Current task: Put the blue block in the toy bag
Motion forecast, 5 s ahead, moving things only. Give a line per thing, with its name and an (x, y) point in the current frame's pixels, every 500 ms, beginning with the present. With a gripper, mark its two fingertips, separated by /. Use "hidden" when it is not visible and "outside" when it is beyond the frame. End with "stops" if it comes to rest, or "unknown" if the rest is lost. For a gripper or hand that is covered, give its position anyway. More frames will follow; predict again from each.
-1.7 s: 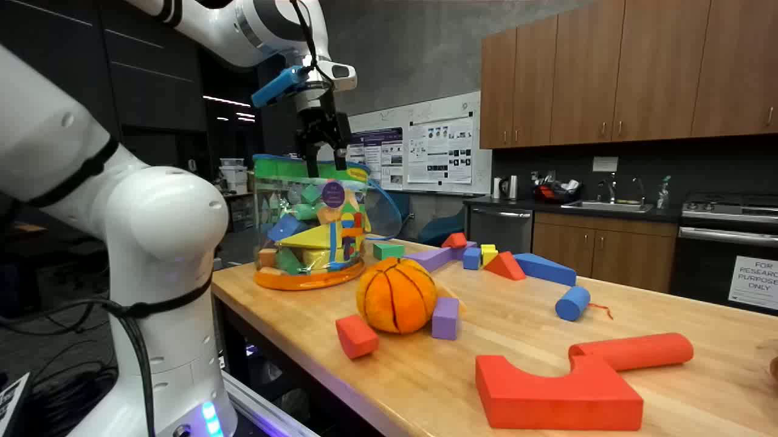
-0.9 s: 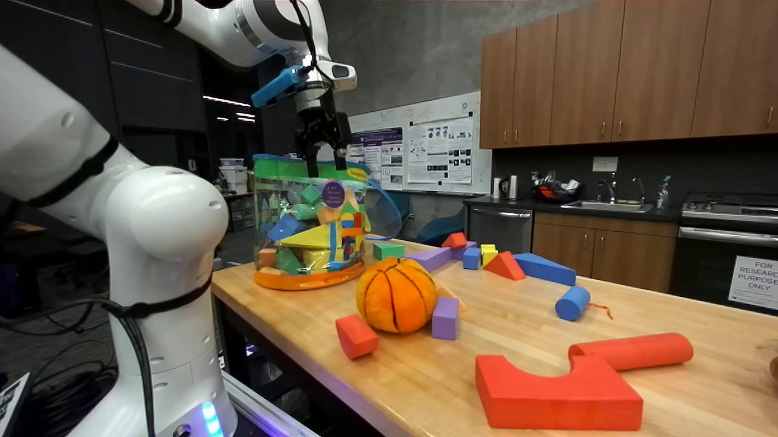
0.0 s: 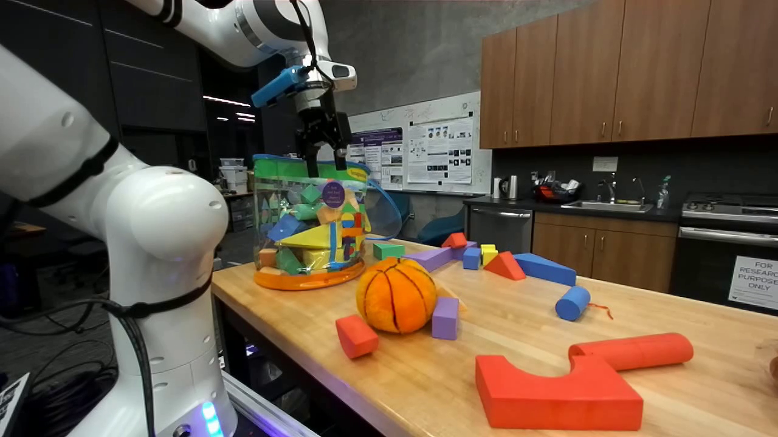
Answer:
gripper: (342, 172)/(316, 178) (352, 169)/(326, 176) (412, 151)/(379, 160) (465, 141)/(426, 148) (505, 151)/(463, 155) (524, 156)/(480, 161) (523, 156)/(479, 161) (515, 172)/(475, 174) (536, 208)/(496, 203) (572, 230)/(530, 220) (625, 227)/(570, 223)

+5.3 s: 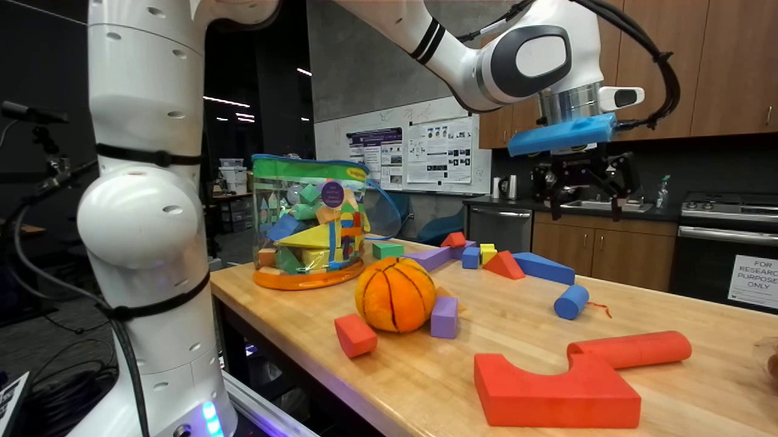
gripper: (616, 221)/(560, 220) (602, 227)/(547, 225) (595, 238)/(541, 236) (585, 275)/(533, 270) (587, 304)/(534, 295) (584, 308)/(538, 294) (596, 305)/(550, 290) (604, 303)/(555, 292) (612, 301)/(559, 295) (609, 306)/(556, 300) (606, 311)/(552, 304)

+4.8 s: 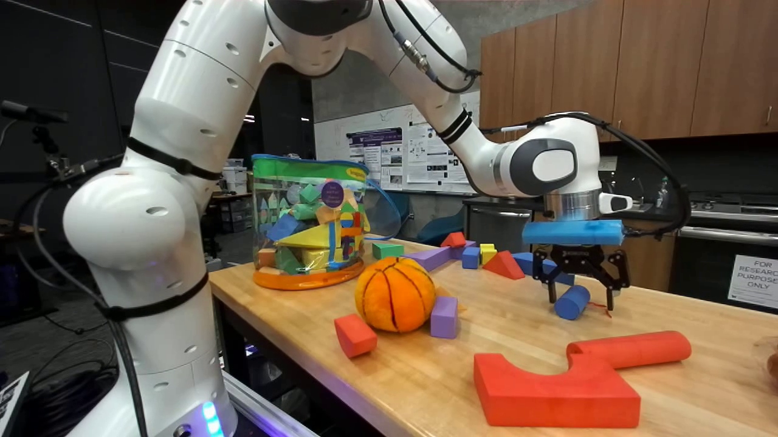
blue cylinder block: (571, 302) (571, 300) (572, 293) (575, 246) (553, 177) (514, 130) (453, 118) (400, 123) (372, 133) (353, 144) (339, 152)
gripper: (608, 308)/(555, 302) (596, 312)/(551, 305) (586, 303)/(563, 299) (596, 255)/(572, 255) (571, 181)/(550, 185) (532, 129)/(512, 137) (465, 115)/(450, 124) (408, 122)/(396, 132) (370, 132)/(359, 141) (348, 146)/(336, 153) (355, 151)/(337, 162)

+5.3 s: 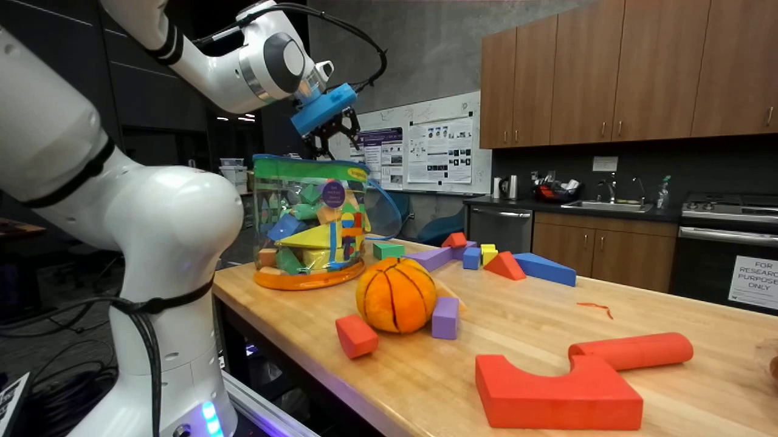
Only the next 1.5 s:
gripper: (357, 149)/(337, 162) (367, 141)/(339, 158) (417, 130)/(383, 144) (481, 149)/(441, 157)

